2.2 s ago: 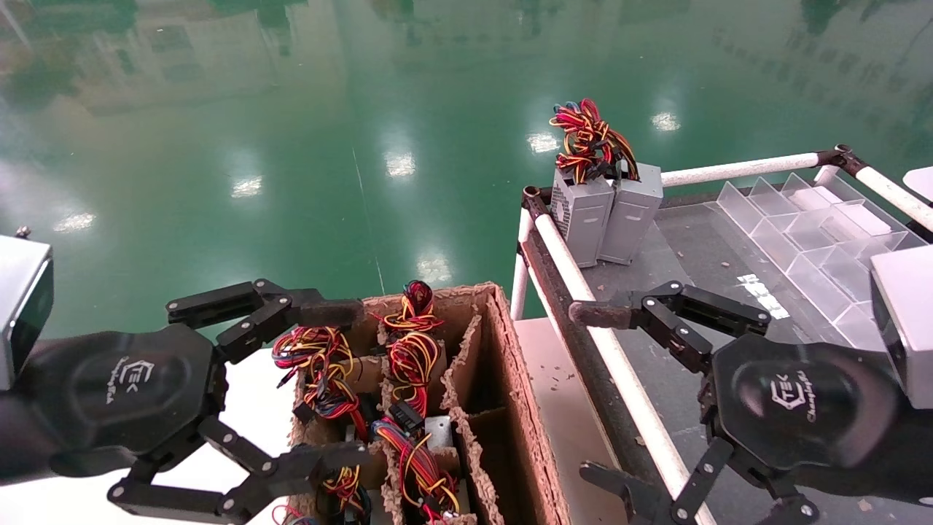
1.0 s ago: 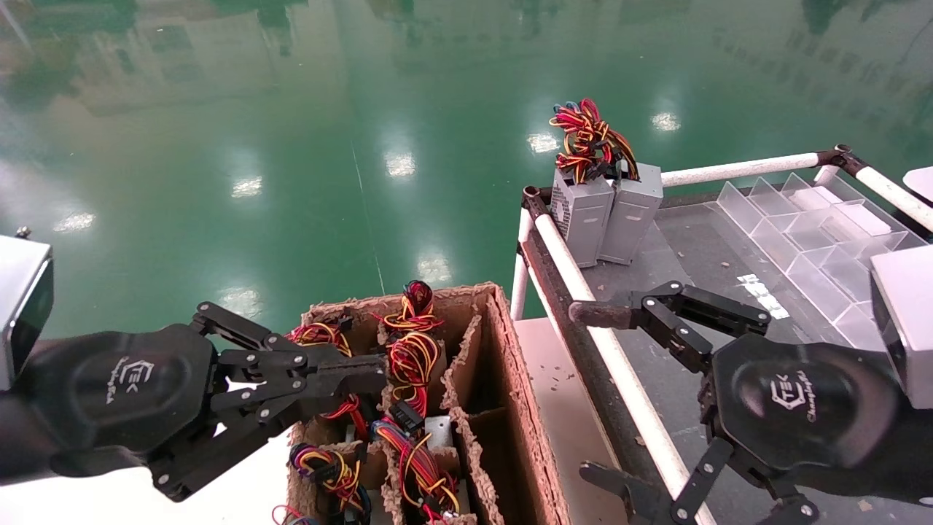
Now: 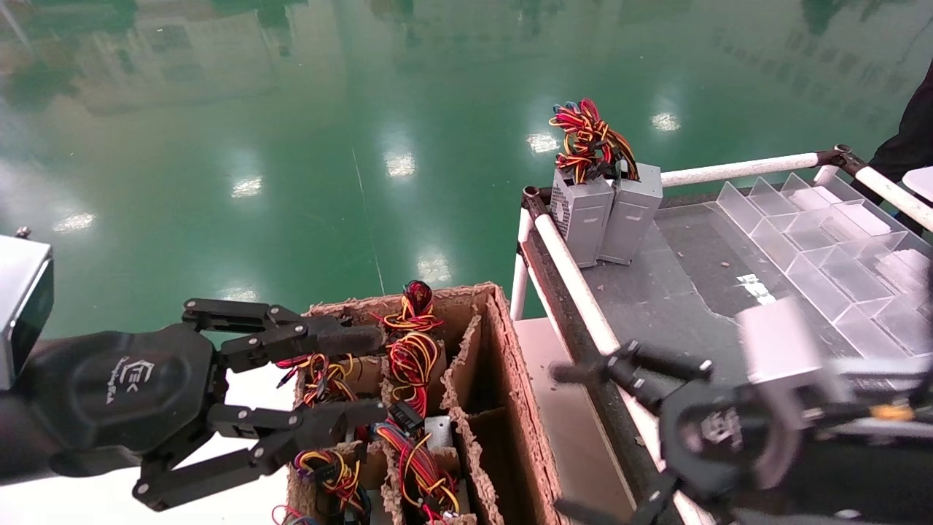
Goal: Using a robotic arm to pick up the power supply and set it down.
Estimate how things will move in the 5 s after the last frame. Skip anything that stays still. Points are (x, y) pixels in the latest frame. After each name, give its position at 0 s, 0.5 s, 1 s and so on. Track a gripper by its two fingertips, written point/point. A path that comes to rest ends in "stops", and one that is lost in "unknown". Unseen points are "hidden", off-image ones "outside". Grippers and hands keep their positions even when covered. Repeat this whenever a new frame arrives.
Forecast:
grey power supply with coloured cables: hidden hidden hidden hidden hidden hidden hidden (453, 502) (518, 444) (619, 316) (697, 272)
robot's left gripper: (385, 395)/(384, 355) (374, 430)/(374, 327) (357, 459)/(361, 309) (353, 466)/(357, 305) stops
robot's right gripper: (535, 518)/(544, 403) outside/(470, 510) outside outside outside outside outside (441, 506)/(442, 501) (514, 361)/(515, 357) (636, 211)/(637, 208) (727, 173)/(729, 171)

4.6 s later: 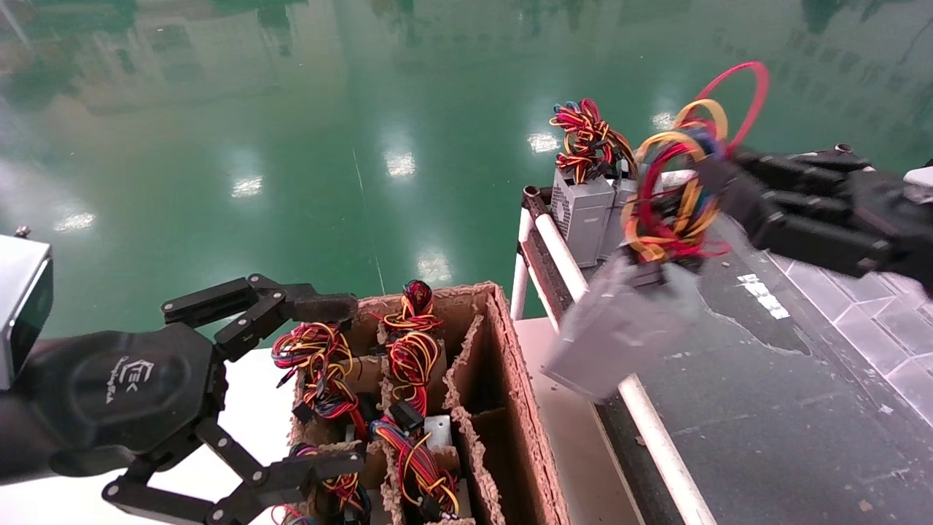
grey power supply with coloured cables: (640, 289) (711, 268) (710, 254) (709, 240) (704, 228) (692, 219) (678, 212) (665, 211) (671, 203) (670, 209) (669, 211)
robot's right gripper: (663, 193)/(664, 190) (730, 171)/(731, 169) (735, 142)/(737, 141) (742, 144)/(745, 143) (725, 149)/(728, 149) (700, 148)/(702, 147) (667, 143)/(669, 142) (660, 131)/(662, 130) (673, 124)/(675, 123) (664, 135)/(666, 134) (659, 137)/(667, 134)

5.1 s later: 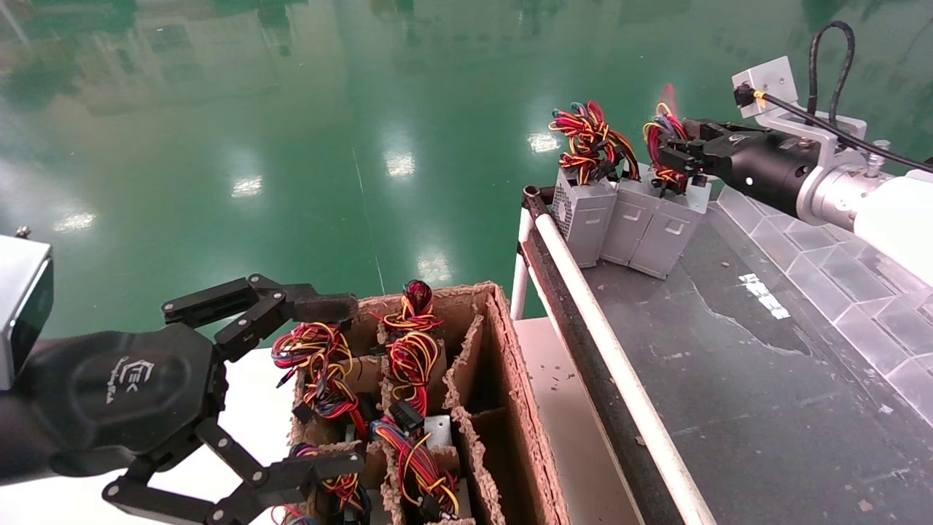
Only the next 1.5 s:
robot's right gripper: (659, 137)/(669, 133) (663, 124)/(694, 112) (678, 51)/(731, 30) (667, 28)/outside

